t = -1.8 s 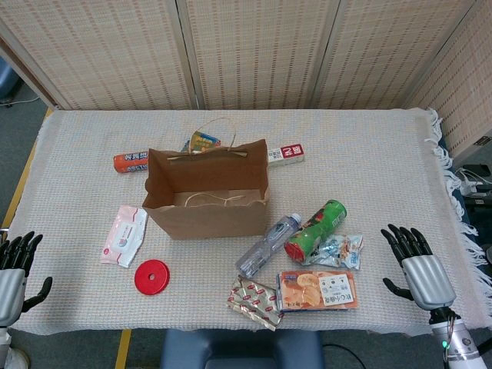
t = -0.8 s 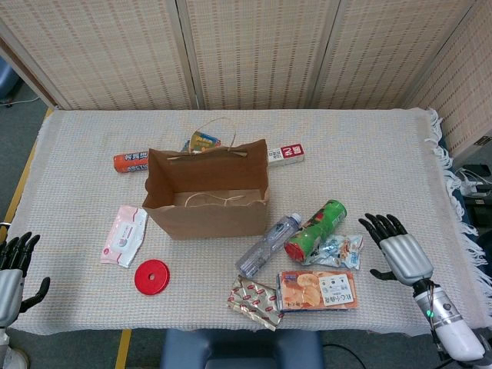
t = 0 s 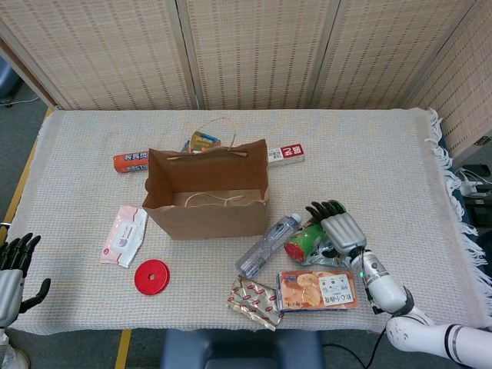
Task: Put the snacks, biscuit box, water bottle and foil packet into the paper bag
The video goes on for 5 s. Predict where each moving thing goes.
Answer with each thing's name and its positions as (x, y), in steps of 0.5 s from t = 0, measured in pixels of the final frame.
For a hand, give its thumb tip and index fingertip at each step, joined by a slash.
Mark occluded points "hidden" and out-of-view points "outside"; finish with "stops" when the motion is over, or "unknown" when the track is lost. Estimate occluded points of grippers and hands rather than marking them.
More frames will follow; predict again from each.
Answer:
green chip can with red lid: (316, 230) (314, 228) (329, 214) (306, 149) (224, 170) (214, 191) (218, 199) (218, 195) stops
right robot hand: (324, 253)/(307, 208) (308, 249)/(297, 221) (321, 238)/(311, 208) (301, 182)/(287, 137) (222, 206)/(206, 158) (210, 221)/(198, 182) (213, 218)/(207, 158) (245, 202)/(246, 140) (308, 226)/(305, 169) (346, 263)/(335, 211) (344, 269)/(333, 220)

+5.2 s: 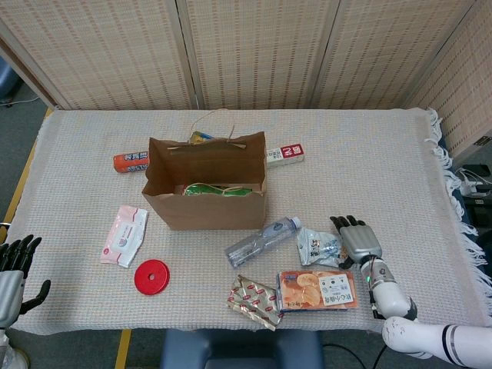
blue and white snack bag: (329, 249) (327, 251) (341, 237) (332, 178) (276, 150) (218, 162) (214, 164) (225, 167) (245, 171) (233, 192) hidden
right robot hand: (341, 266)/(331, 218) (328, 264)/(323, 234) (341, 244)/(341, 216) (332, 189)/(341, 158) (282, 167)/(288, 128) (232, 181)/(224, 140) (227, 181)/(214, 141) (233, 177)/(222, 131) (248, 168)/(242, 111) (255, 177)/(249, 119) (290, 186)/(289, 130)

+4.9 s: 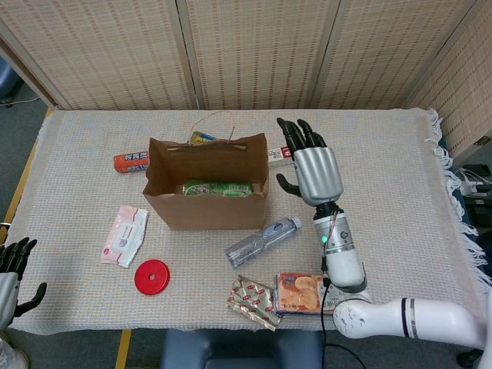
orange biscuit box: (314, 294) (314, 294) (314, 294) (314, 294) (314, 294) (315, 296) (315, 297) (313, 286) (312, 210) (270, 153) (220, 145)
right robot hand: (278, 175)/(278, 119) (337, 231)/(331, 173) (342, 292)/(314, 241) (328, 320)/(295, 272) (325, 319)/(294, 271) (324, 317)/(296, 268) (321, 319)/(294, 271) (314, 304)/(297, 260) (310, 232)/(314, 180) (269, 181)/(278, 123) (226, 175)/(227, 115)

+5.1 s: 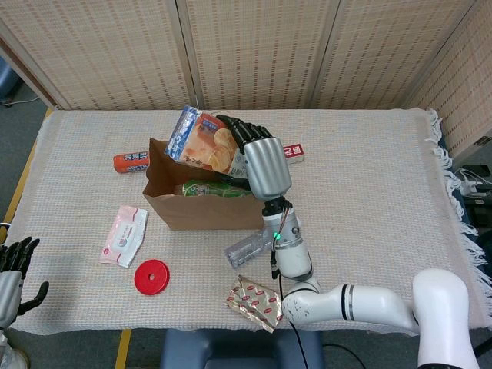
orange biscuit box: (211, 145) (213, 158) (224, 183) stops
clear water bottle: (262, 242) (262, 242) (262, 242) (262, 242) (262, 242) (262, 242) (262, 242) (261, 242) (262, 256) (263, 256) (258, 221)
right robot hand: (218, 176)/(217, 116) (225, 192)/(217, 126) (238, 181)/(241, 118) (325, 199)/(324, 141) (328, 254)/(308, 206) (291, 273)/(265, 231) (279, 270)/(250, 231) (276, 268)/(246, 230) (274, 270)/(251, 241) (273, 269)/(255, 240) (267, 239)/(258, 205)

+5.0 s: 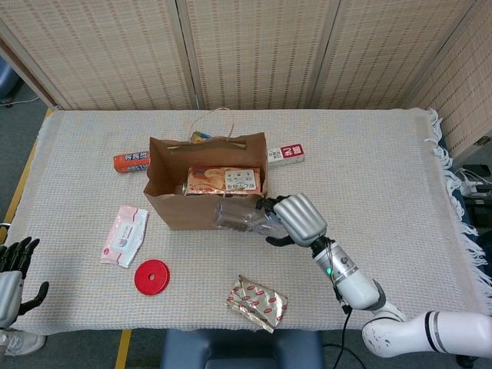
clear water bottle: (258, 221) (238, 158) (208, 134) (197, 152) (195, 175) (195, 179) stops
gold and red foil packet: (257, 304) (257, 304) (257, 304) (257, 304) (257, 304) (257, 304) (257, 304) (257, 304) (257, 304) (253, 298) (248, 289)
right robot hand: (267, 239)/(258, 205) (251, 183)/(248, 144) (218, 158)/(219, 121) (208, 175)/(200, 128) (228, 174)/(223, 118) (289, 183)/(287, 123) (298, 252)/(268, 205) (298, 310)/(251, 276) (289, 327)/(241, 298) (284, 324)/(239, 295) (271, 310)/(235, 283)

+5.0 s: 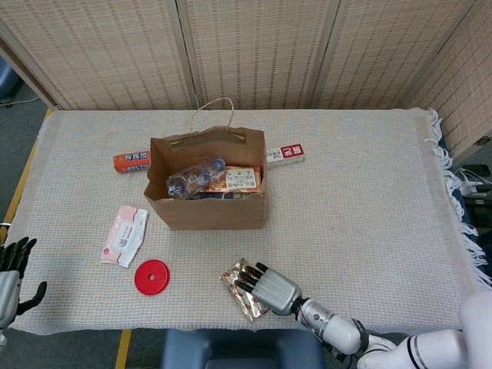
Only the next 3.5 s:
gold and red foil packet: (248, 289) (252, 291) (249, 274) (236, 232) (236, 183) (241, 164) (238, 185) (238, 190)
right robot hand: (271, 310)/(235, 283) (266, 306)/(246, 288) (264, 291)/(245, 270) (249, 254)/(233, 228) (242, 206)/(232, 179) (245, 187)/(237, 159) (264, 185)/(255, 134) (337, 244)/(334, 190)

